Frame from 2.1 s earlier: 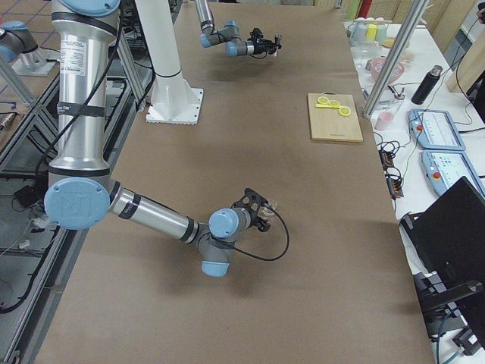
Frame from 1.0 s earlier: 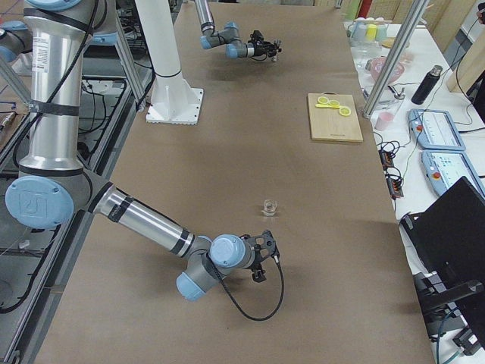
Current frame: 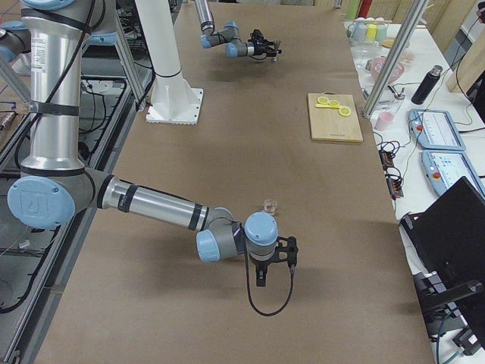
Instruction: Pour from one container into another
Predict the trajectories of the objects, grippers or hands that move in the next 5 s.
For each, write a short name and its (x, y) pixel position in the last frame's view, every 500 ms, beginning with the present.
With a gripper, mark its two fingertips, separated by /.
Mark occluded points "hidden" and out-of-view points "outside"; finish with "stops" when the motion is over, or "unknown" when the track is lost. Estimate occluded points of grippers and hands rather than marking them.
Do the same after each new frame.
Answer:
robot's left gripper: (275, 46)/(280, 53) (274, 41)/(280, 49) (273, 33)/(279, 41) (273, 29)/(278, 37) (274, 25)/(279, 34) (275, 32)/(278, 43) (276, 42)/(273, 53) (283, 32)/(276, 42) (285, 10)/(278, 19) outside/(270, 6) outside
robot's right gripper: (263, 254)/(262, 280) (267, 240)/(263, 266) (253, 230)/(248, 255) (249, 227)/(244, 252) (249, 223)/(244, 249) stops

